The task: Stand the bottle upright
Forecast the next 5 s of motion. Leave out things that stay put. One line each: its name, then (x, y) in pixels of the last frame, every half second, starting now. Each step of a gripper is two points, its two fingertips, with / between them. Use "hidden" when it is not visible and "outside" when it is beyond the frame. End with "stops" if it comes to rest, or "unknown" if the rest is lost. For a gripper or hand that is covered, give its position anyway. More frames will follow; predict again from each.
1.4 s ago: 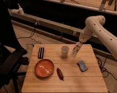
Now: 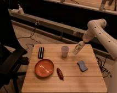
white labeled bottle: (79, 48) (79, 47) (78, 46) (79, 50) (80, 50) (82, 49) (83, 49) (83, 48) (83, 47) (83, 46) (83, 46)
robot's right gripper: (85, 42)/(84, 41) (85, 41)/(84, 40) (83, 40)/(83, 39) (84, 43)/(84, 43) (85, 44)/(85, 43) (87, 42)/(86, 42) (88, 41)/(87, 41) (88, 41)/(87, 41) (88, 39)/(87, 38) (89, 38)/(86, 37) (92, 40)/(82, 37)

